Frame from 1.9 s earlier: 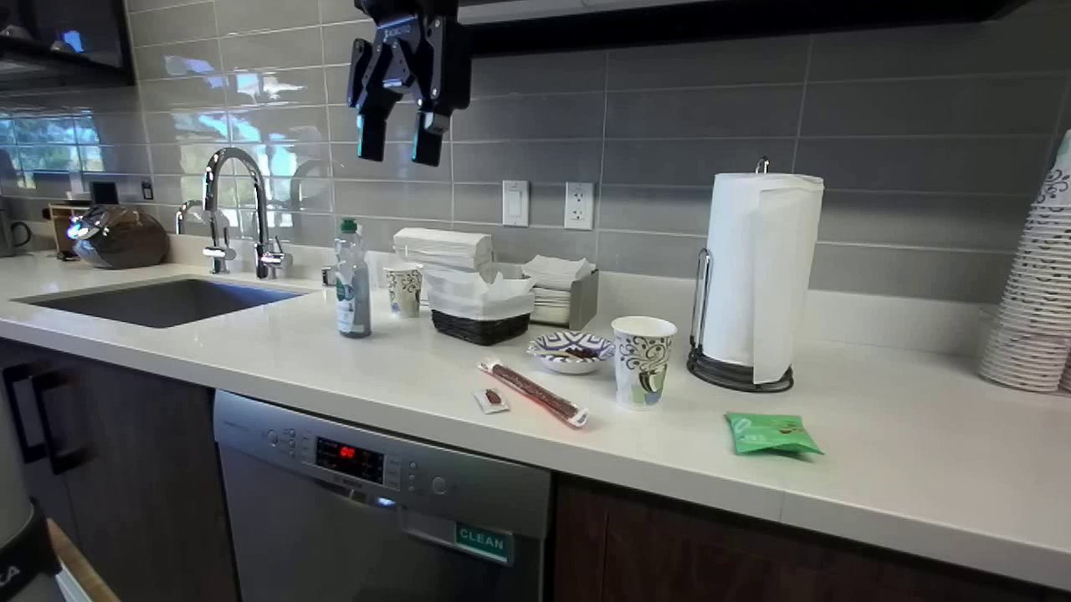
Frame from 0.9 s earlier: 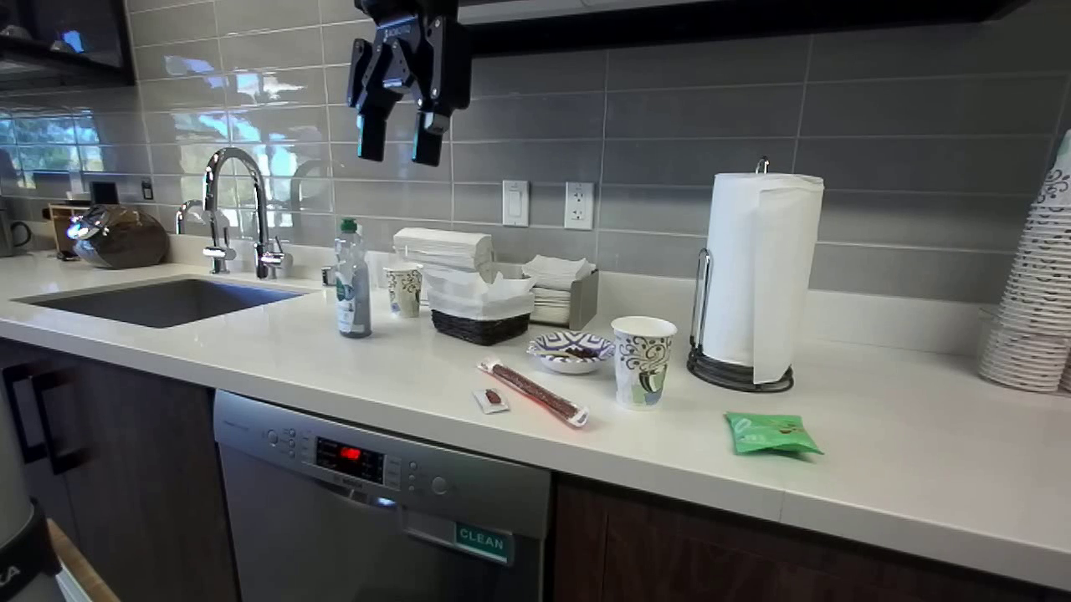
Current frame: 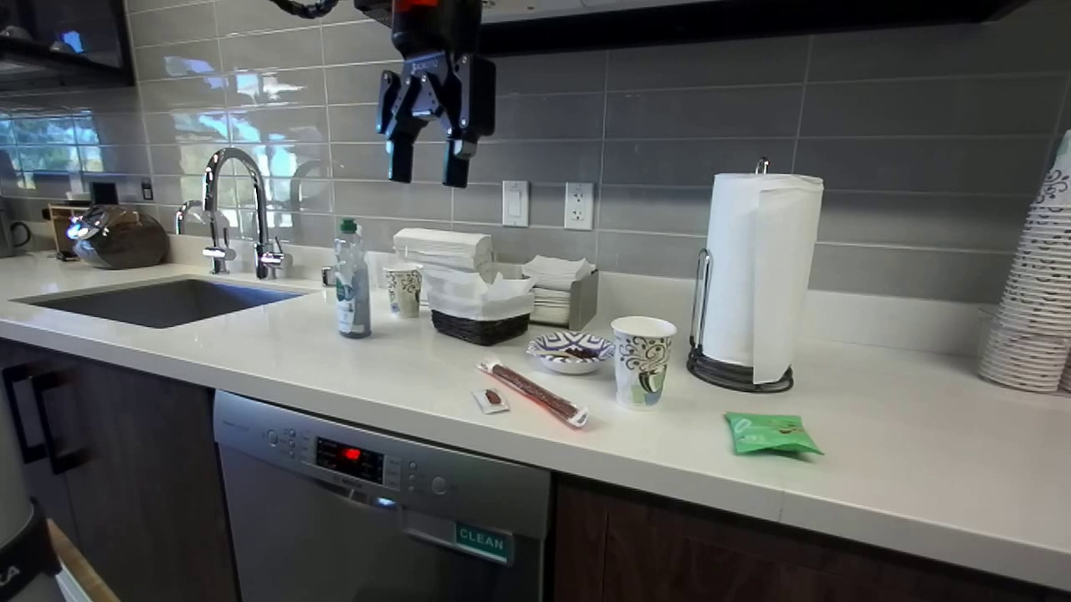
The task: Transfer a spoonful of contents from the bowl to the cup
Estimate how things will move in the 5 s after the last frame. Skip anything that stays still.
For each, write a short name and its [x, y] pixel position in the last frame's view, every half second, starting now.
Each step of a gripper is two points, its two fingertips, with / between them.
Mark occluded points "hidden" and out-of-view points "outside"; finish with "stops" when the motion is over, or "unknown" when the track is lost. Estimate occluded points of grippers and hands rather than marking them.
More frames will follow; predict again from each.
gripper: [458, 188]/[406, 184] [505, 230]/[455, 222] [537, 268]/[493, 258] [562, 292]/[522, 281] [568, 310]/[529, 299] [571, 316]/[532, 305] [581, 323]/[543, 311] [576, 341]/[552, 333] [577, 348]/[553, 339] [573, 358]/[552, 350] [567, 359]/[552, 353]

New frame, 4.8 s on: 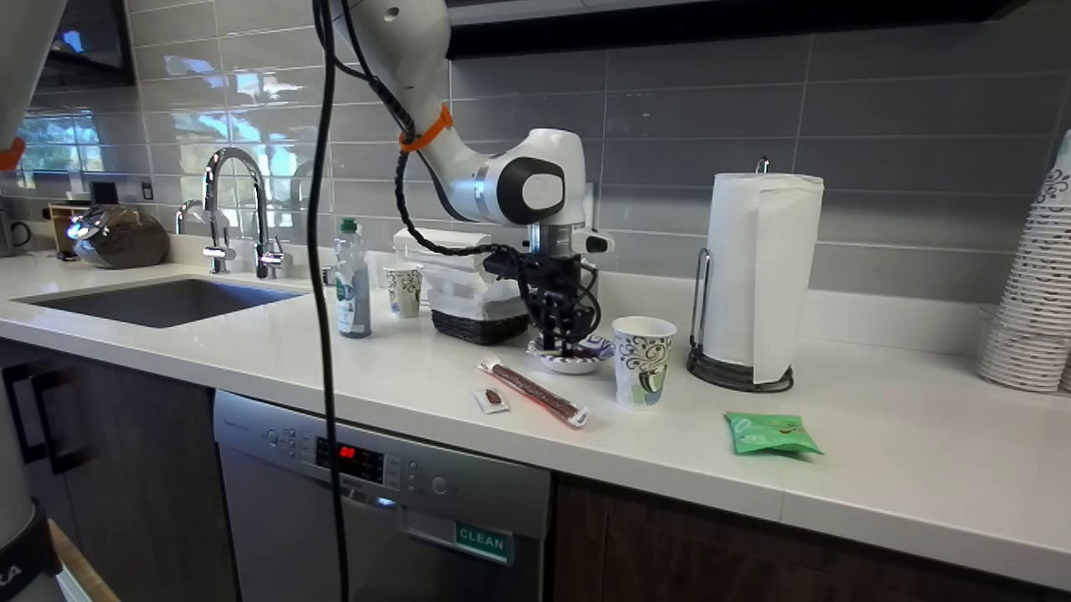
cream plastic spoon: [564, 353] [564, 351] [563, 351] [560, 350] [555, 347] [551, 343] [547, 340] [548, 340] [553, 342] [558, 339] [566, 326]
spoonful of dark food pieces: [581, 353] [581, 353] [581, 353] [579, 352] [575, 349] [573, 349] [572, 348] [573, 348] [576, 345] [583, 338] [593, 322]
gripper: [568, 360]/[550, 353] [566, 355]/[557, 351] [565, 355]/[559, 352] [561, 353]/[556, 351] [554, 351]/[549, 348] [550, 344]/[545, 340] [549, 338]/[544, 334] [547, 340]/[543, 337] [554, 343]/[550, 340] [562, 338]/[558, 336] [573, 323]/[569, 321]

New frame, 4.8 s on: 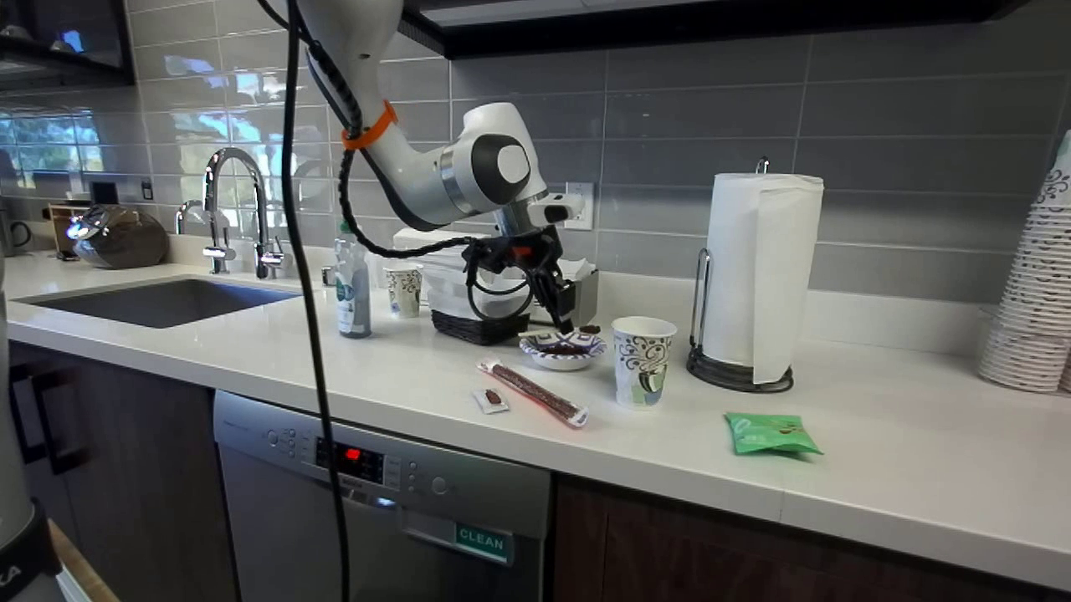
cream plastic spoon: [562, 333] [572, 315] [586, 294] [588, 288] [596, 294] [605, 293] [609, 296] [610, 299] [610, 302] stops
spoonful of dark food pieces: [589, 329] [599, 310] [616, 289] [620, 285] [628, 293] [637, 293] [640, 296] [641, 298] [642, 301] stops
gripper: [568, 331]/[564, 329] [575, 313]/[571, 311] [589, 292]/[586, 291] [590, 287]/[587, 285] [598, 293]/[595, 290] [607, 292]/[604, 289] [611, 295]/[608, 290] [611, 303]/[608, 298] stops

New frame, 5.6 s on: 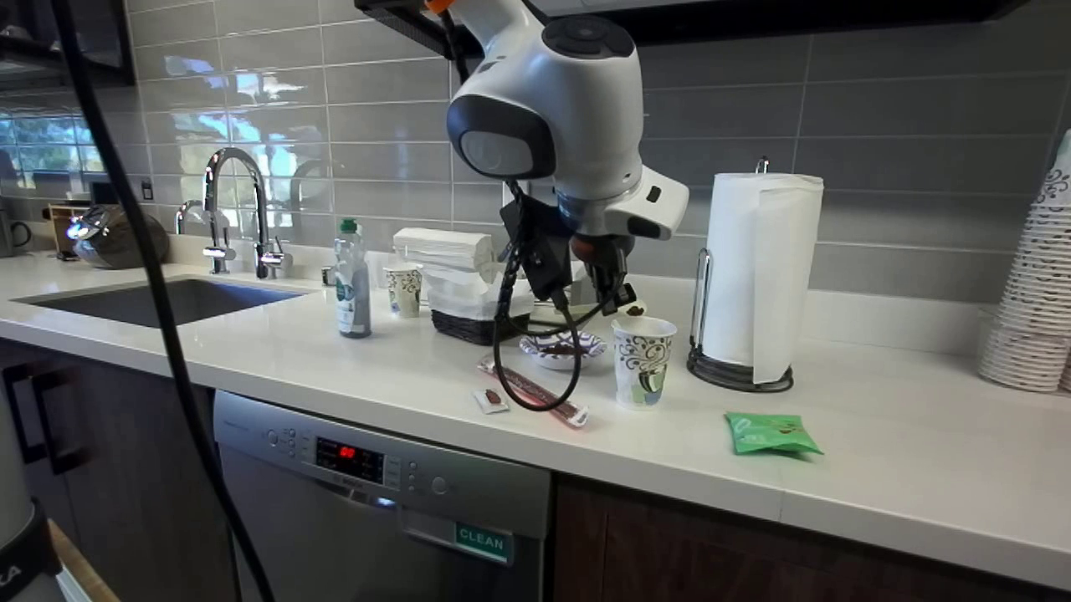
cream plastic spoon: [604, 311] [609, 313] [617, 316] [625, 319] [633, 323] [637, 321] [642, 320] [633, 307] [609, 293] [574, 293] [549, 320]
gripper: [608, 312]/[604, 306] [602, 311]/[598, 304] [607, 312]/[603, 304] [610, 306]/[606, 298] [613, 308]/[609, 299] [614, 309]/[610, 301] [626, 315]/[622, 307] [628, 308]/[623, 300] [617, 292]/[612, 286] [574, 293]/[568, 290] [550, 320]/[544, 318]

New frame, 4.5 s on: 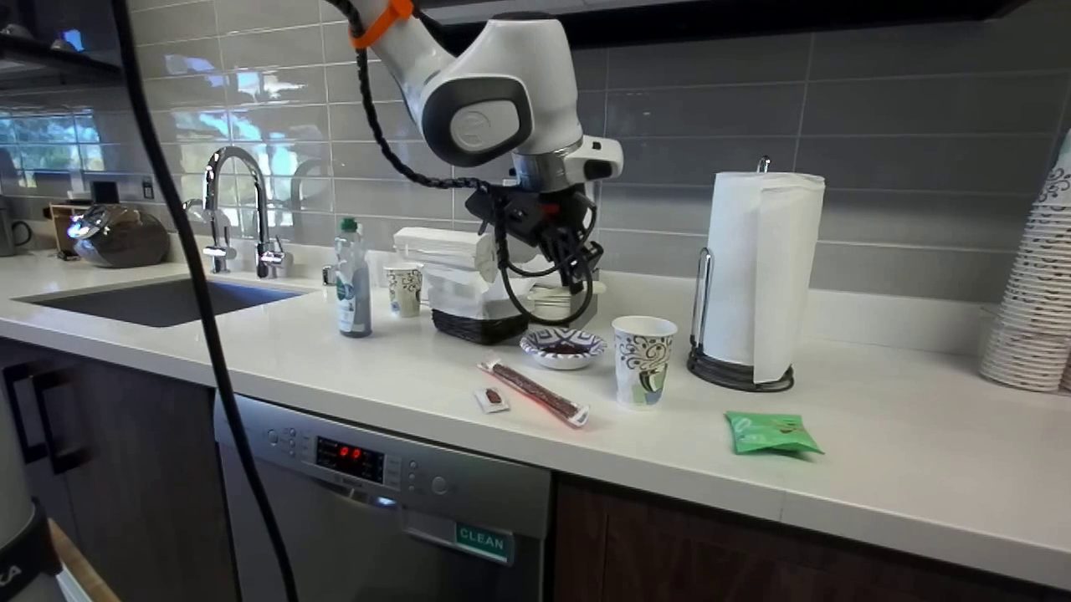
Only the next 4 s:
cream plastic spoon: [576, 291] [549, 319] [547, 338] [551, 341] [554, 345] stops
gripper: [576, 292]/[571, 289] [550, 318]/[544, 316] [552, 335]/[547, 333] [557, 337]/[551, 335] [558, 345]/[552, 343] [565, 342]/[537, 336] [566, 320]/[526, 312] [555, 305]/[514, 296] [554, 279]/[506, 273]

